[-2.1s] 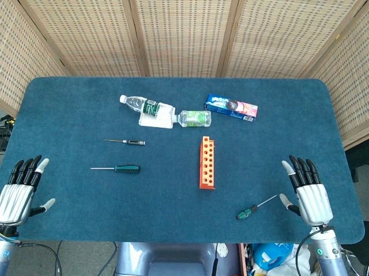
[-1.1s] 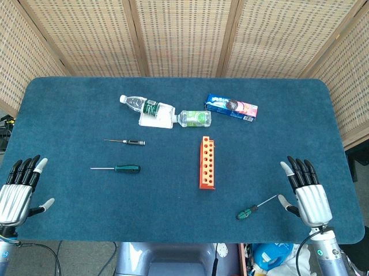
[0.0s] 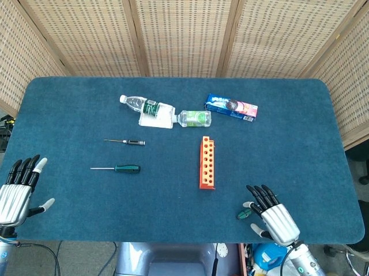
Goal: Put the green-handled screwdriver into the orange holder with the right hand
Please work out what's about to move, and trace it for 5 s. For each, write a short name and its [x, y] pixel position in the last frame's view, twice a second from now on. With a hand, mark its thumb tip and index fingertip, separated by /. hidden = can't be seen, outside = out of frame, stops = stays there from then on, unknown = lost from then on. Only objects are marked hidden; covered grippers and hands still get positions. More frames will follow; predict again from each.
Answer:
green and black screwdriver: [255, 208] [255, 208] [255, 208] [255, 208] [255, 208] [255, 208] [255, 208] [256, 208] [255, 208] [248, 202] [242, 184]
right robot hand: [251, 225]/[243, 205] [247, 221]/[240, 202] [244, 220]/[238, 203] [243, 220]/[237, 205] [242, 220]/[237, 206] [243, 220]/[238, 206] [244, 219]/[240, 206] [245, 219]/[242, 208] [244, 219]/[243, 210] [238, 213]/[238, 203] [236, 191]/[239, 181]

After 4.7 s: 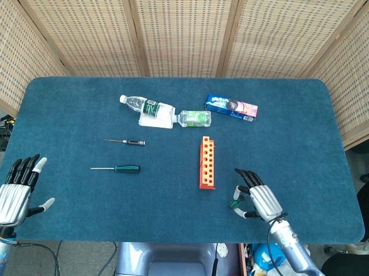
green and black screwdriver: [244, 198] [241, 175] [237, 163] [231, 153] [224, 147] [216, 145] [209, 147] [207, 147] [209, 146] stops
right robot hand: [234, 208]/[235, 198] [237, 180]/[241, 170] [233, 168]/[238, 158] [228, 157]/[234, 147] [222, 149]/[229, 140] [217, 143]/[224, 135] [210, 144]/[217, 135] [208, 144]/[215, 134] [210, 142]/[217, 133] stops

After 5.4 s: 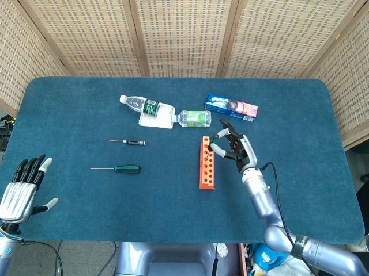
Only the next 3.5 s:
green and black screwdriver: [210, 147] [211, 150] [209, 154] [208, 156] [205, 160] stops
right robot hand: [211, 144]/[218, 136] [211, 149]/[217, 140] [209, 154]/[215, 146] [208, 157]/[213, 148] [206, 158]/[210, 149] [207, 158]/[210, 147] [227, 158]/[230, 142] [263, 177]/[266, 149]

